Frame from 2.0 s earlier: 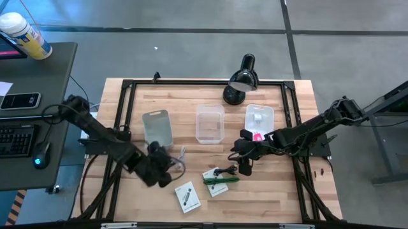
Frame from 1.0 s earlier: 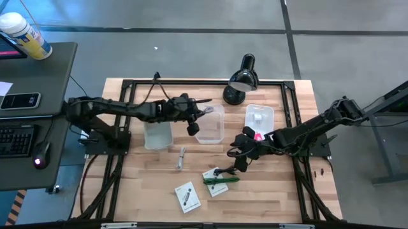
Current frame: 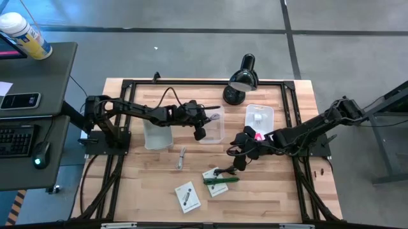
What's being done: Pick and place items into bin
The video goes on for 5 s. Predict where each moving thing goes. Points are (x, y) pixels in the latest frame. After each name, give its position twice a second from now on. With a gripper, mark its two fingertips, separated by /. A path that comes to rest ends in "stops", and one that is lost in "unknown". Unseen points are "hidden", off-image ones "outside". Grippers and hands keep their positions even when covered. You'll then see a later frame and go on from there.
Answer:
white coiled cable: (211, 118) (210, 122) (209, 126) stops
gray plastic bin: (157, 130) (157, 130) (157, 130) (157, 130) (157, 130) (157, 130) (157, 130) (157, 129) (158, 129) (164, 132) (167, 133)
robot's left gripper: (209, 120)/(209, 121) (209, 120)/(210, 123) (205, 141)/(204, 143) (182, 166)/(181, 168) (184, 162)/(183, 164) (185, 159)/(186, 161) (182, 160)/(185, 164) (180, 157)/(185, 163) (180, 157)/(185, 162) (183, 163)/(187, 169) (181, 160)/(185, 166)
robot's right gripper: (227, 151)/(229, 144) (227, 151)/(229, 144) (227, 151)/(229, 144) (231, 157)/(233, 150) (231, 156)/(232, 150) (231, 156)/(232, 150) (235, 158)/(235, 151) stops

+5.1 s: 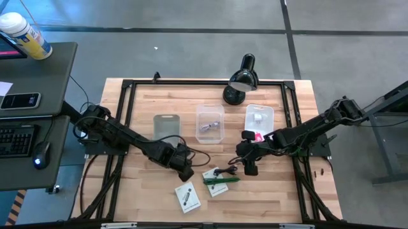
gray plastic bin: (167, 133) (167, 133) (166, 131) (166, 125) stops
robot's left gripper: (182, 161)/(186, 167) (177, 168)/(182, 173) (169, 155)/(175, 160) (172, 149)/(177, 154) (175, 156)/(181, 161) (176, 158)/(184, 166) (177, 159)/(186, 168) (179, 161)/(187, 169) (182, 163)/(185, 167) (187, 166)/(188, 168) (194, 168)/(195, 170)

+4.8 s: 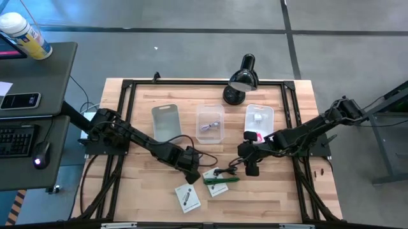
white bundled cable: (184, 162) (187, 162) (194, 158) (203, 137) (212, 117) (211, 111) (210, 112) (208, 117) stops
robot's left gripper: (191, 167)/(192, 169) (197, 168)/(198, 169) (204, 162)/(204, 163) (213, 142)/(214, 144) (210, 120)/(211, 121) (208, 116)/(209, 116) (207, 115)/(209, 117) (210, 120)/(214, 125) (216, 150)/(216, 157) (195, 190)/(190, 197) (181, 183)/(177, 189)
robot's right gripper: (238, 161)/(238, 153) (243, 160)/(242, 153) (252, 154)/(252, 147) (252, 152)/(253, 145) (252, 154)/(254, 147) (252, 154)/(254, 147) (253, 155)/(254, 148) (252, 155)/(254, 147) (251, 154)/(252, 146) (238, 160)/(239, 153) (231, 172)/(231, 165)

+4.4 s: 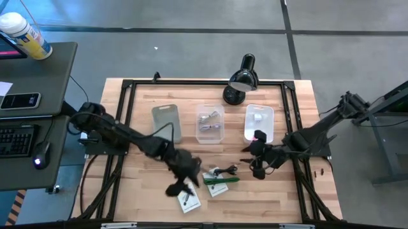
black coiled cable: (226, 171) (226, 171) (226, 171) (226, 171) (226, 171) (226, 169) (226, 167) (227, 164) (228, 162) stops
green bundled cable: (221, 181) (221, 181) (221, 181) (221, 181) (221, 180) (221, 178) (221, 176) (222, 173) stops
small white product box: (215, 182) (215, 182) (215, 182) (215, 182) (215, 182) (215, 180) (215, 178) (215, 174) (215, 172) stops
robot's left gripper: (199, 187)/(195, 194) (183, 182)/(179, 189) (184, 178)/(181, 184) (182, 170)/(180, 176) (178, 157)/(177, 163) (179, 154)/(178, 160) stops
robot's right gripper: (240, 159)/(241, 152) (233, 171)/(233, 164) (228, 176)/(228, 169) (228, 175)/(229, 168) (227, 171)/(227, 167) (227, 171)/(227, 168) (228, 169)/(229, 165) (228, 168)/(229, 163) (231, 166)/(232, 161) stops

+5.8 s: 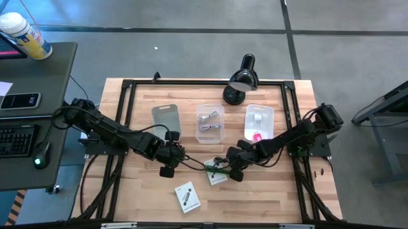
black coiled cable: (225, 161) (224, 158) (222, 135) (216, 126) (210, 117) (209, 112) (210, 115) stops
robot's right gripper: (229, 165)/(230, 161) (227, 162)/(228, 158) (226, 141)/(227, 137) (221, 124)/(223, 120) (212, 121)/(214, 118) (210, 115)/(213, 113) (209, 117)/(213, 113) (205, 119)/(209, 114) (209, 131)/(212, 124) (222, 165)/(223, 158) (228, 170)/(229, 162)

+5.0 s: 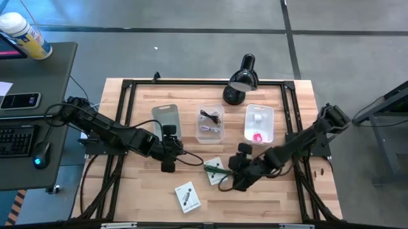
green bundled cable: (222, 171) (222, 171) (222, 171) (221, 171) (221, 170) (221, 170) (219, 163) (216, 147) (212, 131) (211, 124) (211, 124)
robot's right gripper: (228, 170)/(229, 162) (230, 178)/(231, 171) (230, 176)/(231, 169) (230, 175)/(230, 170) (230, 174)/(230, 171) (230, 173)/(230, 171) (229, 174)/(229, 172) (228, 162)/(229, 159) (218, 144)/(220, 141) (217, 128)/(219, 127) (215, 129)/(216, 127)

